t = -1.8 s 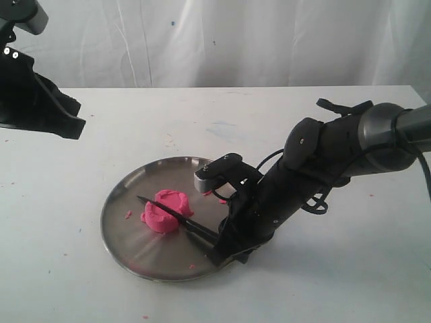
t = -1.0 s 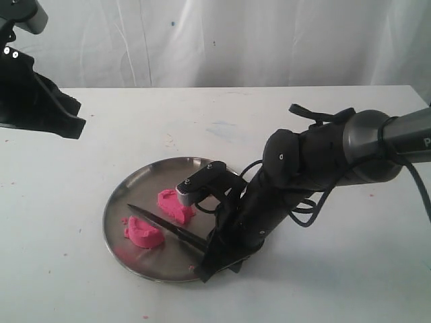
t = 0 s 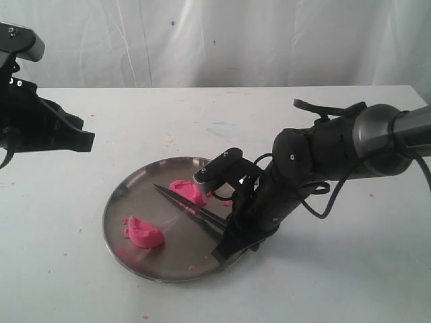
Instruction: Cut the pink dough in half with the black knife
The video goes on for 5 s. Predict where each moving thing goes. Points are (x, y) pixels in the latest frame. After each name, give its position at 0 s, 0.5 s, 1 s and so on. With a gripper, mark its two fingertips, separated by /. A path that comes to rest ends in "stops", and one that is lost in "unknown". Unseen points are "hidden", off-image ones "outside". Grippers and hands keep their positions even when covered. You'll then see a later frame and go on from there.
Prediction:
black knife: (205, 215) (200, 183) (204, 157) (239, 161) (235, 185) (231, 188) (230, 191) (228, 200) stops
robot's left gripper: (77, 126)/(80, 127) (77, 125)/(80, 125) (77, 125)/(80, 125) (77, 125)/(80, 125) (77, 125)/(80, 125) (77, 123)/(80, 124) (77, 121)/(80, 122) (77, 121)/(80, 121) (77, 120)/(80, 121) (83, 132)/(86, 133) (93, 164)/(95, 165)
robot's right gripper: (232, 246)/(240, 237) (226, 235)/(234, 228) (229, 184)/(238, 176) (257, 198)/(266, 193) (249, 217)/(258, 212) (245, 219)/(254, 215) (244, 220)/(254, 215) (240, 221)/(257, 212) (238, 197)/(256, 188) (304, 167)/(306, 167) (343, 196)/(343, 196)

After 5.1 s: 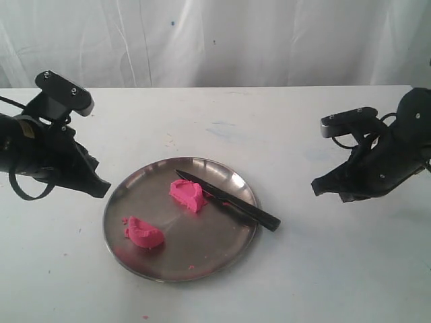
robot's left gripper: (92, 166)/(95, 168) (7, 144)/(10, 145) outside outside outside outside outside outside outside outside outside
robot's right gripper: (341, 199)/(342, 198) (420, 76)/(420, 76) outside outside outside outside outside outside outside stops

